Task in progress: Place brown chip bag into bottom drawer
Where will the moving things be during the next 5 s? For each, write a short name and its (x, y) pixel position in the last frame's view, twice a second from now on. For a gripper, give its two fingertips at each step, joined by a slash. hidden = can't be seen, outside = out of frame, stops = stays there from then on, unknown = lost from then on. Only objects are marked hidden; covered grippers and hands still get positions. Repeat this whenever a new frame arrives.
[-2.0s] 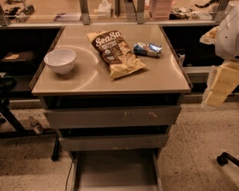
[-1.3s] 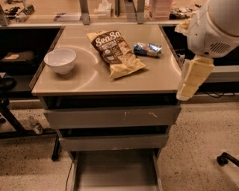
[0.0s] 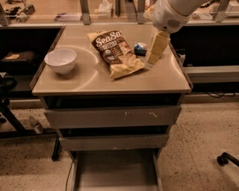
robot gripper: (148, 67)/(144, 16) (144, 66)/(142, 15) (130, 58)/(139, 15) (118, 54)/(133, 19) (110, 56)/(127, 26) (105, 62)/(123, 34) (106, 68)/(124, 40) (107, 72)/(125, 44) (107, 71)/(125, 45) (109, 67)/(122, 48) (112, 63)/(120, 51)

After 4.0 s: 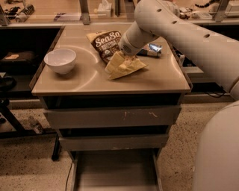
brown chip bag: (115, 54) (115, 53) (115, 52) (114, 51) (114, 50) (114, 55) (125, 63) (139, 77) (149, 103) (150, 116) (145, 131)
robot gripper: (107, 71)/(125, 45) (109, 67)/(122, 48) (112, 63)/(120, 51) (113, 61)/(119, 53) (114, 60)/(118, 53) (117, 61)/(122, 54) (131, 70)/(135, 62) (147, 86)/(151, 77) (158, 112)/(162, 102) (161, 128)/(165, 117) (157, 143)/(161, 133)

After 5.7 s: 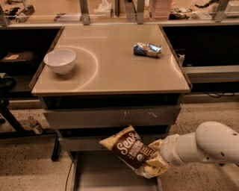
brown chip bag: (136, 152) (137, 159) (142, 162) (138, 163) (134, 165) (131, 167) (129, 168) (128, 167) (127, 168) (124, 170) (122, 172)
robot gripper: (146, 163)/(150, 154) (148, 170)/(151, 162) (152, 171)/(155, 164) (148, 172)/(151, 165) (144, 173)/(147, 166) (141, 173)/(143, 167) (139, 175)/(142, 169) (138, 174)/(140, 168) (136, 175)/(139, 169) (133, 178)/(135, 173) (131, 180)/(134, 173)

